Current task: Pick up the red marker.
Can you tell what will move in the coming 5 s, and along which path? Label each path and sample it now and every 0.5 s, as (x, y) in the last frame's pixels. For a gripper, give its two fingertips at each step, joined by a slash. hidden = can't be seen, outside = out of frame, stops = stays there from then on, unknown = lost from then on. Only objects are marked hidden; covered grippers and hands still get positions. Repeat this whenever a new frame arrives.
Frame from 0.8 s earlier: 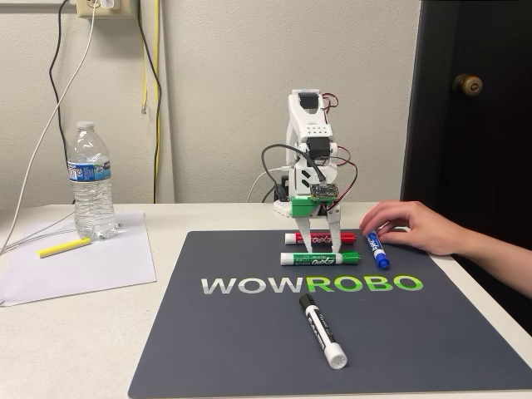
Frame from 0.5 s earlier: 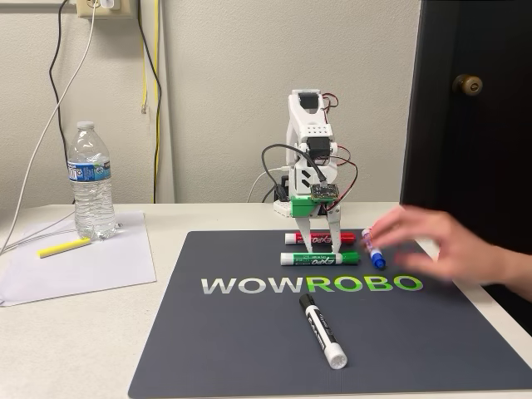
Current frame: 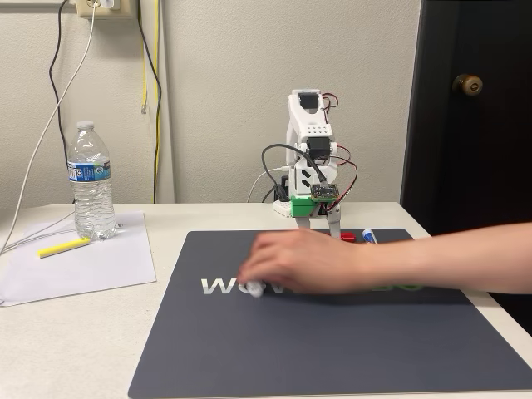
black marker: (261, 269) (263, 265) (265, 260) stops
white robot gripper: (310, 252)/(336, 253) (311, 246)/(336, 246) (312, 240)/(336, 240) (313, 234)/(336, 234) (315, 227)/(333, 229) (316, 221)/(330, 223) (317, 216)/(327, 219) (315, 227)/(328, 235) (311, 236)/(325, 247) (312, 238)/(320, 248) (313, 238)/(316, 246)

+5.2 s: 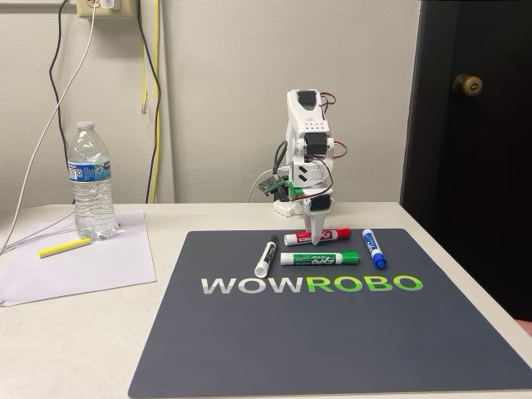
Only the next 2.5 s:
red marker: (318, 237) (319, 230) (326, 219) (328, 181) (331, 160) (324, 150)
white robot gripper: (313, 237)/(316, 244) (314, 231)/(317, 238) (318, 218)/(323, 224) (318, 185)/(321, 180) (318, 165)/(322, 158) (313, 156)/(314, 148)

